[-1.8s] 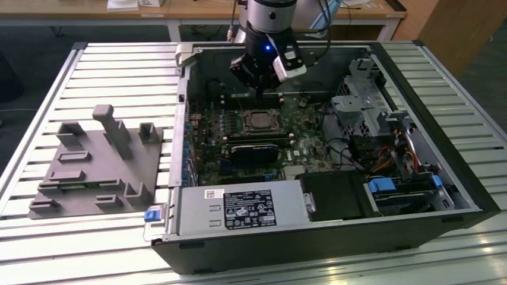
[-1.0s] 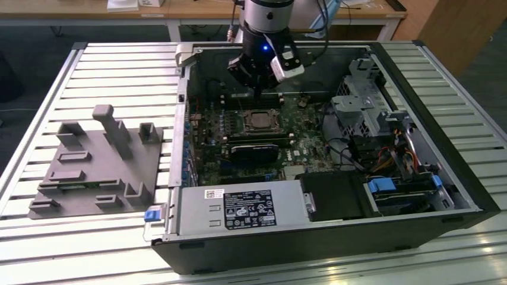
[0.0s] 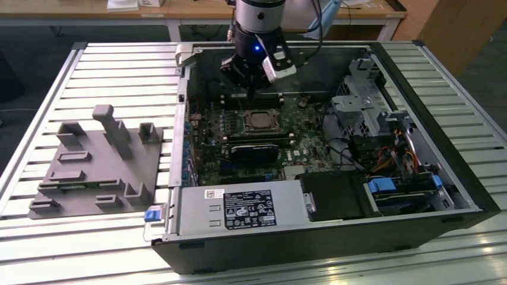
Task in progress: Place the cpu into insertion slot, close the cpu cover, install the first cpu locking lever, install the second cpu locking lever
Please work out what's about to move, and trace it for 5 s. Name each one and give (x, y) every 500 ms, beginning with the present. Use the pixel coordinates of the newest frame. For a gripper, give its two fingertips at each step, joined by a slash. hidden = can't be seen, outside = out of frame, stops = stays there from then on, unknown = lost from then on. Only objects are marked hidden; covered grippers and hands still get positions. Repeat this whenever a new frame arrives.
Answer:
gripper: (251, 105)/(250, 105) (247, 105)/(247, 105) (243, 105)/(242, 105) (239, 105)/(238, 105) (239, 105)/(238, 105) (238, 105)/(237, 105) (235, 106)/(234, 106) (233, 106)/(232, 106) (232, 105)/(231, 105) stops

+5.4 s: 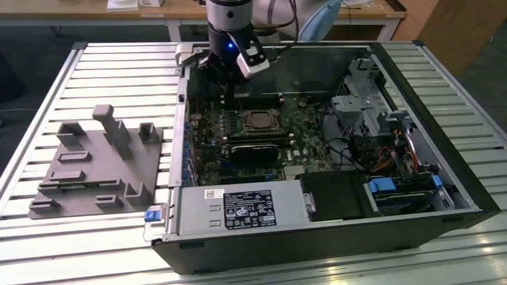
first metal cpu locking lever: (240, 104) (242, 102) (244, 102) (248, 103) (252, 104) (257, 105) stops
gripper: (231, 101)/(231, 101) (235, 100)/(234, 100) (239, 100)/(239, 100) (243, 100)/(243, 100) (247, 100)/(246, 100) (247, 98)/(246, 98) (247, 98)/(247, 98) (250, 99)/(249, 99) (253, 100)/(252, 100) stops

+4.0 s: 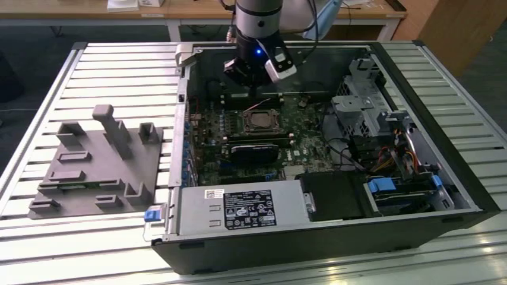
second metal cpu locking lever: (274, 118) (274, 118) (274, 118) (274, 118) (274, 118) (273, 118) (272, 118) (265, 122) stops

